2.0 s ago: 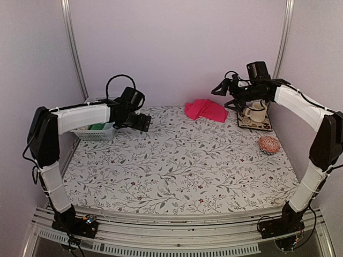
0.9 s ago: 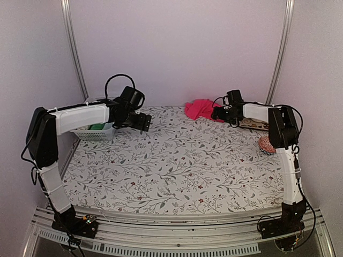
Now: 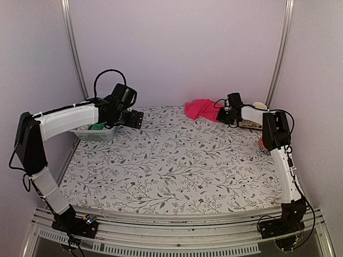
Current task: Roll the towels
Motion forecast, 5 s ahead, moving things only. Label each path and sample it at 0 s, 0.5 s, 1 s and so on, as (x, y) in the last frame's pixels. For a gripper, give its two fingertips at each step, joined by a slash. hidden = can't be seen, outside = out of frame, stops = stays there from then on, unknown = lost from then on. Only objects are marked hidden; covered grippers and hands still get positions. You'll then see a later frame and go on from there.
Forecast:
pink towel: (206, 110) (207, 121) (211, 121) (211, 133) (212, 146) (212, 152) (212, 152) (212, 152) (207, 151) (201, 153) (183, 153)
robot's left gripper: (120, 117)/(140, 121) (124, 111)/(143, 114) (139, 104)/(158, 106) (121, 100)/(139, 98) (123, 98)/(140, 97) (152, 120)/(166, 125) (155, 149)/(164, 158) (161, 159)/(166, 165) (161, 165)/(162, 165) (145, 144)/(145, 144) (139, 125)/(142, 126)
robot's right gripper: (217, 118)/(219, 119) (212, 121)/(212, 121) (219, 108)/(219, 108) (184, 76)/(184, 76) (237, 97)/(238, 97) (247, 114)/(247, 114) (250, 112)/(250, 112) (248, 111)/(248, 111) (247, 111)/(247, 111) (249, 124)/(249, 124) (227, 120)/(232, 120)

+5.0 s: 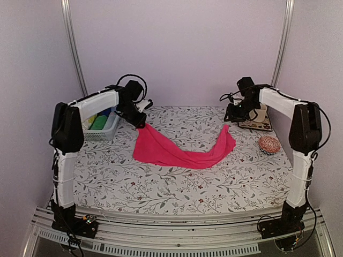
pink towel: (181, 153) (181, 153) (181, 153) (181, 153) (181, 153) (183, 153) (187, 153) (186, 148) (181, 146) (174, 157) (173, 171)
robot's left gripper: (139, 125)/(144, 127) (127, 114)/(143, 122) (123, 155)/(139, 159) (128, 156)/(142, 160) (133, 154)/(142, 157) (139, 154)/(140, 155) (139, 140)/(140, 140) (136, 123)/(136, 123) (127, 118)/(127, 118) (115, 117)/(115, 117) (130, 139)/(130, 139)
robot's right gripper: (225, 120)/(231, 121) (231, 111)/(247, 111) (231, 130)/(244, 132) (230, 133)/(242, 135) (230, 140)/(240, 142) (229, 138)/(235, 140) (232, 139)/(232, 139) (237, 118)/(237, 118) (243, 113)/(244, 113) (264, 98)/(264, 98) (240, 115)/(241, 115)

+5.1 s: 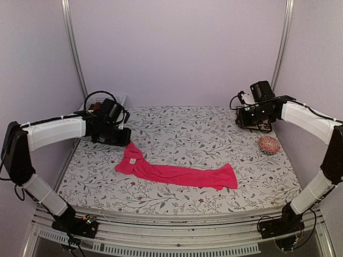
robot's left gripper: (129, 142)/(129, 142) (118, 138)/(134, 139) (117, 134)/(131, 146) (116, 143)/(120, 161) (121, 136)/(124, 154) (124, 139)/(126, 155) (125, 138)/(127, 151) (125, 140)/(127, 148) (128, 145)/(128, 145) (129, 138)/(129, 138) (129, 138)/(129, 138)
robot's right gripper: (235, 122)/(239, 122) (216, 141)/(223, 135) (215, 146)/(221, 138) (214, 146)/(220, 138) (214, 146)/(220, 139) (213, 143)/(219, 136) (212, 142)/(218, 135) (212, 143)/(218, 135) (219, 154)/(225, 145) (226, 181)/(228, 170) (232, 191)/(232, 182)

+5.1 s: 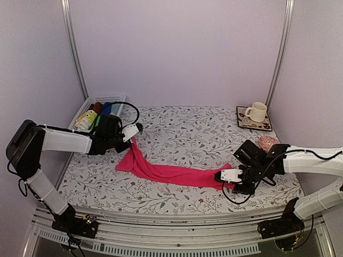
pink towel: (171, 171) (170, 171) (169, 170) (168, 170) (168, 170) (168, 170) (167, 170) (166, 169) (174, 150) (179, 121) (175, 145)
robot's left gripper: (129, 137)/(129, 137) (129, 132)/(129, 132) (128, 132)/(128, 132) (128, 131)/(128, 131) (130, 129)/(130, 129) (130, 130)/(130, 130) (130, 131)/(130, 131) (130, 129)/(130, 129) (127, 98)/(127, 98) (108, 91)/(108, 92) (110, 95)/(110, 95)
robot's right gripper: (233, 192)/(233, 184) (233, 190)/(234, 183) (228, 191)/(229, 185) (233, 187)/(234, 180) (226, 191)/(229, 179) (225, 185)/(229, 174) (231, 182)/(233, 177) (236, 177)/(237, 177) (232, 131)/(232, 130) (252, 100)/(252, 100) (252, 99)/(252, 98)

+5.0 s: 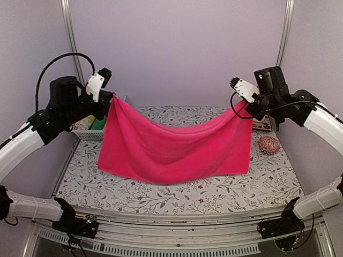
pink towel: (174, 147) (193, 150) (194, 145) (192, 141) (188, 142) (183, 143) (183, 147) (183, 145) (184, 143) (183, 144) (184, 140)
robot's left gripper: (113, 95)/(113, 95) (135, 126)/(135, 126) (137, 123)/(137, 123) (138, 122)/(138, 122) (124, 107)/(124, 107) (104, 110)/(104, 110) (115, 122)/(115, 122) (134, 119)/(134, 119) (130, 123)/(130, 123) (126, 116)/(126, 116) (128, 116)/(128, 116)
robot's right gripper: (251, 99)/(251, 99) (242, 120)/(242, 120) (242, 111)/(242, 111) (247, 113)/(247, 112) (247, 107)/(248, 107) (251, 102)/(252, 102) (250, 115)/(250, 115) (241, 118)/(241, 118) (242, 126)/(242, 126) (240, 126)/(240, 126) (241, 118)/(241, 117)

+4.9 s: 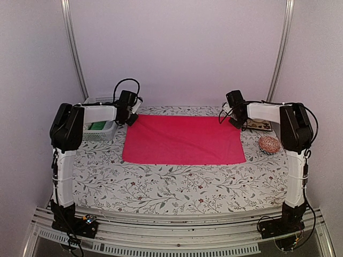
pink towel: (183, 140) (184, 139) (184, 142) (184, 144) (185, 141) (186, 140) (184, 142) (184, 143) (185, 143) (184, 144) (184, 150)
robot's left gripper: (127, 115)/(127, 115) (129, 117)/(129, 117) (126, 122)/(126, 122) (123, 120)/(123, 120) (127, 121)/(127, 121) (130, 117)/(130, 118) (125, 119)/(125, 119) (126, 125)/(126, 125) (128, 125)/(128, 125) (123, 125)/(123, 126) (124, 138)/(124, 138)
robot's right gripper: (241, 119)/(242, 119) (240, 115)/(241, 115) (241, 121)/(241, 121) (244, 128)/(244, 128) (246, 117)/(246, 117) (243, 116)/(243, 116) (242, 125)/(242, 125) (247, 127)/(247, 126) (249, 125)/(249, 125) (247, 129)/(247, 129) (248, 141)/(249, 141)

